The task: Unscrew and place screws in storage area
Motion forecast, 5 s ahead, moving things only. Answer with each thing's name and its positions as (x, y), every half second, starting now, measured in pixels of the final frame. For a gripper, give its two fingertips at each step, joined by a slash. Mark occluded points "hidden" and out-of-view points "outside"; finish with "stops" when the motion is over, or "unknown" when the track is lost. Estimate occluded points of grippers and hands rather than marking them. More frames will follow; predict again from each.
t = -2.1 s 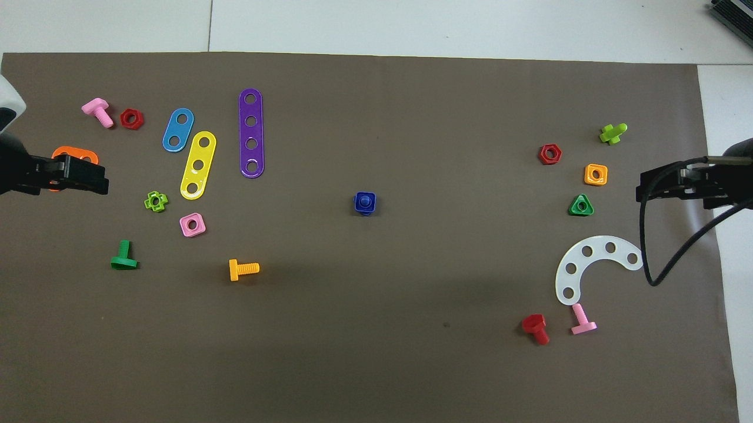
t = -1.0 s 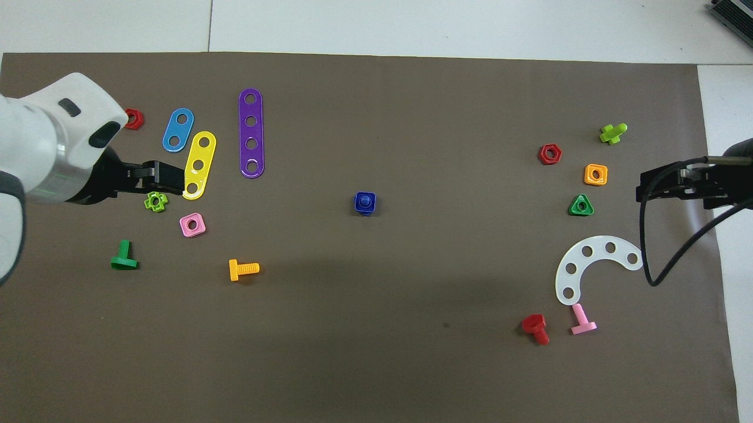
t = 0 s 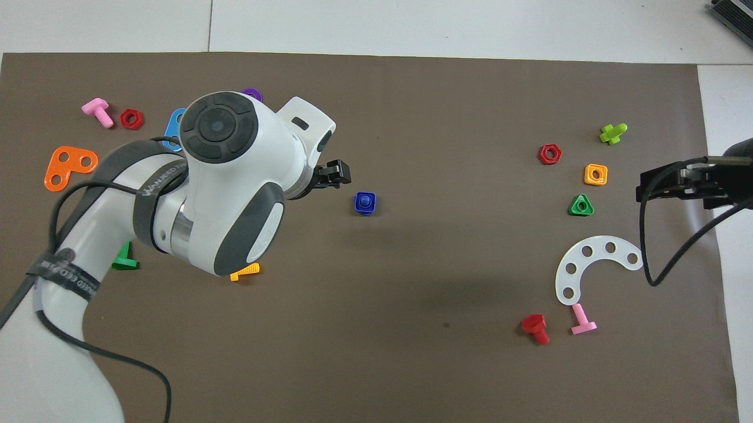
robot's left gripper: (341, 183)/(294, 191) (377, 183)/(336, 189) (378, 188)/(340, 191) (381, 197)/(345, 198) (381, 198)/(348, 199) (382, 204)/(353, 204) (379, 205)/(353, 205) (373, 204)/(353, 204) (372, 204)/(352, 204) (371, 200)/(350, 201) (360, 189)/(338, 191)

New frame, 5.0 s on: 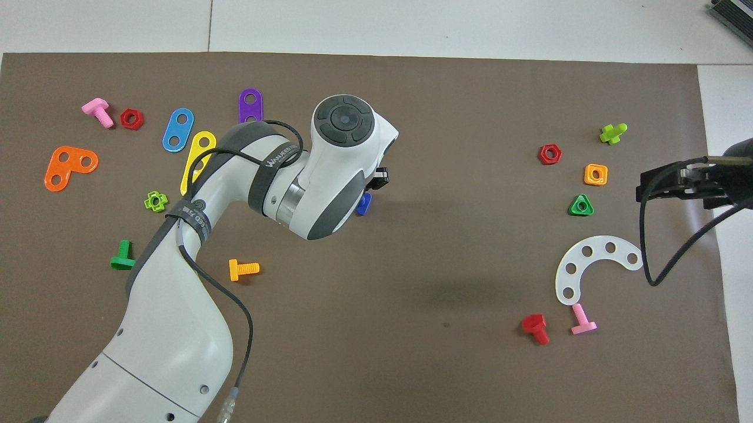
blue square nut: hidden (292, 163) (242, 175) (245, 206) stops
robot's left gripper: (360, 189)/(338, 191) (287, 165)/(264, 164) (253, 194)/(233, 190) (261, 202)/(224, 195) (215, 181)/(170, 177) (134, 184)/(80, 183) (85, 180)/(22, 181) (69, 179)/(3, 180) (65, 180)/outside stops
robot's right gripper: (704, 202)/(640, 195) (704, 202)/(640, 195) (704, 202)/(640, 195) (704, 202)/(640, 195) (704, 202)/(640, 195) (704, 202)/(640, 195) (704, 202)/(640, 195) (704, 202)/(640, 195) (704, 202)/(640, 195) (677, 187)/(615, 184) (490, 177)/(439, 169)

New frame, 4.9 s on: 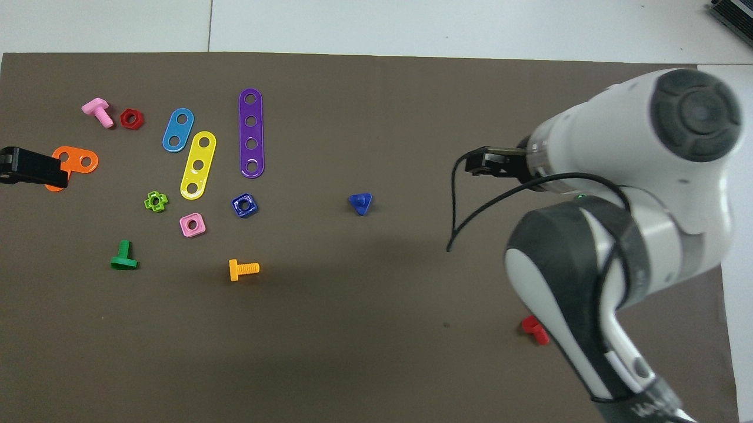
blue triangle-head screw: (361, 203) (361, 203) hidden hidden hidden hidden hidden hidden hidden hidden (486, 169)
robot's right gripper: (542, 178)/(488, 171) (415, 181)/(370, 175) (385, 189)/(347, 187) (379, 195)/(353, 194) (377, 197)/(354, 197) (373, 201)/(350, 201) (374, 196)/(354, 197) (373, 199)/(356, 200) (369, 198)/(361, 199) (404, 171)/(395, 171) (526, 166)/(517, 165)

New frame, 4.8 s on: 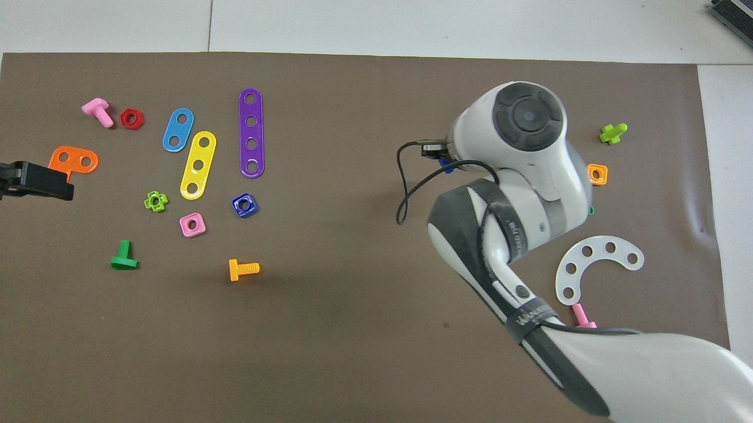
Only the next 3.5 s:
blue triangle-head screw: (451, 162) (534, 179) (539, 196) (541, 207) stops
robot's right gripper: (487, 157)/(478, 156) (546, 178)/(537, 177) (550, 200)/(542, 199) (575, 186)/(540, 183) (644, 181)/(589, 172) (702, 205)/(641, 190) (704, 201)/(642, 192) (715, 198)/(649, 191)

